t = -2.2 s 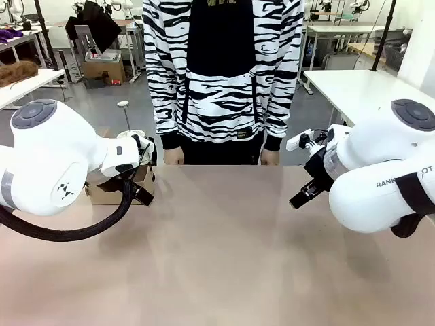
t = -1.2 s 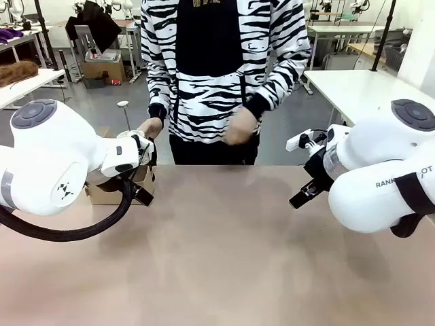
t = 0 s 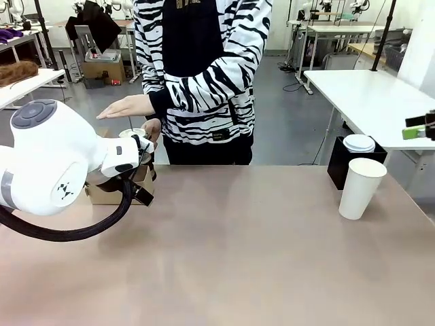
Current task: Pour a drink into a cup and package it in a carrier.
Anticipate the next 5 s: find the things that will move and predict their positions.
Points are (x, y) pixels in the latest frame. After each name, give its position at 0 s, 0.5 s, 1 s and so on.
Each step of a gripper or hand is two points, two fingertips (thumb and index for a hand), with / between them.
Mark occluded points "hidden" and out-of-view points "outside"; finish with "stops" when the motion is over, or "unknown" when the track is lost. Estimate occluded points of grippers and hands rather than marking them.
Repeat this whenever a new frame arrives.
white paper cup: (361, 188) (361, 188) (361, 188) (361, 188) (361, 188) (361, 188) (360, 188) (358, 188) (356, 187) (356, 178) (342, 163)
glass French press: (137, 151) (137, 151) (137, 151) (137, 151) (148, 143) (166, 130) (186, 110) (187, 117) (187, 116) (187, 111) (191, 106)
hand on the left: (145, 128)/(149, 140) (145, 128)/(149, 139) (145, 129)/(150, 139) (145, 130)/(150, 140) (153, 121)/(153, 130) (167, 107)/(160, 115) (179, 84)/(173, 94) (178, 87)/(173, 101) (178, 87)/(174, 100) (181, 82)/(175, 93) (186, 77)/(179, 89)
hand on the right: (113, 115)/(97, 117) (116, 122)/(101, 125) (123, 128)/(109, 128) (126, 132)/(112, 131) (140, 122)/(127, 123) (163, 103)/(150, 105) (185, 78)/(173, 80) (188, 83)/(179, 86) (187, 83)/(177, 85) (189, 78)/(178, 79) (195, 74)/(184, 73)
robot's right gripper: (404, 124)/(401, 133) (400, 132)/(398, 141) (413, 142)/(413, 151) (399, 170)/(402, 183) (384, 180)/(385, 194) (373, 179)/(372, 193) (364, 181)/(362, 194) (355, 180)/(353, 193) (344, 180)/(342, 192) (343, 180)/(342, 190) (332, 152)/(331, 161)

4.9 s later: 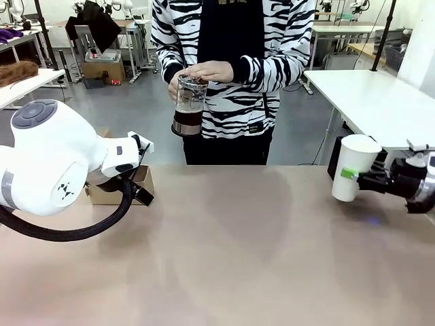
white paper cup: (355, 167) (290, 146) (268, 147) (258, 152) stops
glass French press: (189, 106) (199, 105) (209, 108) (221, 111) (228, 116) (227, 118) (227, 117) (228, 116) (228, 117) (218, 127) (180, 134)
hand on the left: (185, 77)/(177, 88) (193, 77)/(188, 91) (205, 82)/(200, 94) (218, 88)/(213, 98) (231, 93)/(225, 103) (238, 96)/(230, 105) (240, 96)/(232, 105) (242, 96)/(235, 103) (242, 94)/(235, 103) (215, 104)/(210, 113) (173, 109)/(170, 120)
hand on the right: (192, 74)/(181, 73) (207, 73)/(199, 72) (218, 74)/(217, 78) (228, 74)/(236, 85) (238, 81)/(251, 97) (240, 84)/(256, 103) (241, 85)/(257, 107) (241, 84)/(258, 108) (241, 84)/(258, 107) (222, 86)/(233, 100) (181, 98)/(169, 106)
robot's right gripper: (340, 161)/(339, 170) (279, 136)/(275, 142) (250, 146)/(244, 153) stops

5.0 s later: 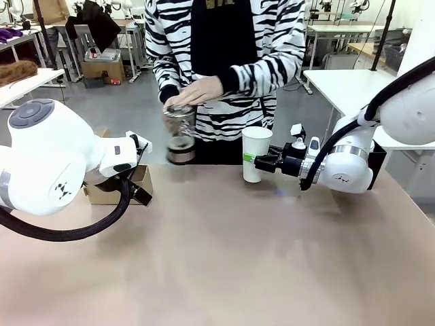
glass French press: (180, 134) (137, 151) (130, 152) stops
white plastic lid: hidden hidden hidden hidden hidden hidden (310, 89) (258, 129) stops
hand on the left: (173, 109)/(170, 120) (140, 124)/(138, 134) (129, 128)/(133, 137) (167, 158)/(163, 164) (205, 162)/(201, 167) (233, 162)/(238, 169) (243, 173)/(249, 184) (246, 175)/(247, 183) (248, 175)/(246, 183) (232, 162)/(232, 170) (178, 140)/(180, 150)
hand on the right: (181, 98)/(169, 106) (146, 119)/(135, 126) (167, 121)/(171, 126) (239, 139)/(243, 147) (317, 130)/(331, 137) (344, 121)/(361, 132) (301, 83)/(318, 96) (246, 128)/(256, 138) (243, 129)/(249, 139) (255, 122)/(266, 132) (268, 128)/(281, 138)

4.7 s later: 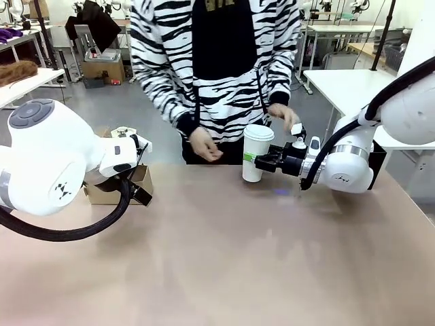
white paper cup: (256, 154) (256, 154) (270, 128) (304, 83) (334, 55) stops
glass French press: (130, 152) (130, 152) (146, 149) (206, 138) (289, 116) (321, 93) hidden hidden (368, 71) (373, 76) (374, 77)
white plastic lid: (259, 132) (259, 132) (274, 103) (311, 49) (344, 14) stops
hand on the left: (217, 149)/(218, 158) (153, 134)/(155, 144) (144, 123)/(142, 131) (201, 115)/(197, 123) (278, 102)/(278, 111) (316, 78)/(315, 87) (323, 58)/(323, 67) (338, 58)/(339, 67) (353, 58)/(355, 67) (359, 64)/(360, 71) (353, 63)/(355, 71)
hand on the right: (268, 115)/(286, 130) (268, 137)/(277, 143) (269, 144)/(273, 148) (270, 143)/(273, 147) outside outside outside outside outside outside outside
robot's left gripper: (149, 203)/(126, 188) (149, 203)/(126, 188) (149, 203)/(126, 188) (149, 203)/(126, 188) (149, 203)/(126, 188) (149, 203)/(126, 188) (149, 203)/(126, 188) (146, 179)/(120, 166) (125, 128)/(92, 123) (124, 136)/(92, 135) (112, 137)/(103, 137)
robot's right gripper: (250, 149)/(244, 156) (250, 149)/(244, 156) (254, 139)/(248, 146) (289, 78)/(286, 83) (323, 50)/(322, 52) (320, 57)/(318, 58) stops

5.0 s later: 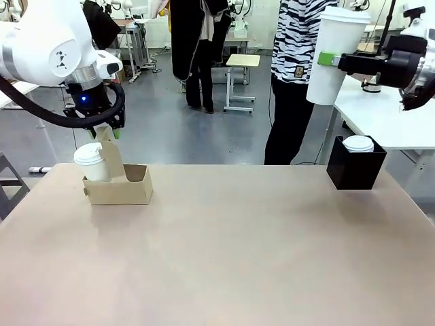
white paper cup: (336, 56) (336, 56) (336, 56) (336, 56) (336, 56) (336, 56) (336, 56) (336, 56) (336, 56) (307, 86) (275, 120)
white plastic lid: (345, 15) (345, 15) (345, 15) (345, 15) (345, 15) (345, 15) (345, 15) (345, 15) (345, 15) (313, 47) (277, 85)
brown cardboard cup carrier: (118, 177) (118, 177) (118, 177) (116, 171) (136, 165) (180, 186) (217, 219) (219, 228) stops
white lidded paper cup: (96, 168) (96, 168) (96, 168) (94, 161) (112, 153) (155, 172) (194, 205) (197, 214) stops
hand on the left: (353, 63)/(355, 71) (308, 89)/(306, 93) (268, 100)/(265, 103) (234, 102)/(230, 106) (216, 105)/(212, 109) outside (205, 127)/(203, 132) (193, 141)/(189, 147) (175, 156)/(171, 161) (172, 160)/(168, 164) (177, 160)/(172, 164)
hand on the right: outside outside (299, 94)/(301, 98) (286, 96)/(289, 99) (276, 101)/(279, 104) (276, 117)/(279, 117) (276, 134)/(280, 135) (271, 141)/(276, 144) (269, 142)/(273, 145) outside outside
robot's left gripper: (112, 137)/(103, 137) (111, 139)/(104, 139) (109, 140)/(108, 140) (109, 134)/(108, 134) (126, 108)/(125, 108) (181, 133)/(180, 133) (219, 171)/(218, 171) (222, 186)/(221, 186) (232, 183)/(215, 182) (234, 167)/(212, 166) (165, 132)/(127, 117)
robot's right gripper: (320, 56)/(319, 57) (320, 56)/(319, 57) (320, 56)/(319, 57) (320, 56)/(319, 57) (320, 56)/(319, 57) (320, 56)/(319, 57) (320, 56)/(319, 57) (320, 56)/(319, 57) (320, 56)/(319, 57) (304, 75)/(304, 78) (257, 117)/(263, 127)

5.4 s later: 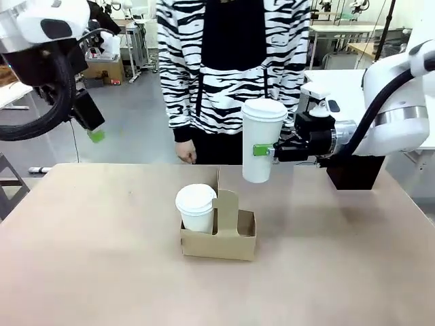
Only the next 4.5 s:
white paper cup: (261, 141) (258, 152) (252, 173) (247, 187) (243, 198) (240, 208) (241, 210) stops
white plastic lid: (264, 109) (262, 121) (256, 143) (250, 160) (245, 175) (241, 188) (241, 192) (241, 197) stops
hand on the left: (195, 160)/(191, 164) (196, 161)/(191, 165) (190, 163)/(185, 168) stops
hand on the right: (277, 153)/(281, 158) (276, 161)/(281, 165) (273, 160)/(278, 165) (271, 160)/(275, 165) (269, 161)/(273, 166) stops
robot's left gripper: (101, 136)/(73, 116) (105, 141)/(79, 120) (87, 174)/(75, 147) (85, 172)/(77, 146) stops
robot's right gripper: (244, 136)/(254, 149) (243, 140)/(253, 153) (236, 166)/(250, 181) (226, 185)/(241, 202) (223, 198)/(238, 214) (222, 209)/(237, 226) (225, 208)/(243, 228) (242, 195)/(259, 216) (289, 175)/(299, 191) (352, 165)/(348, 175)

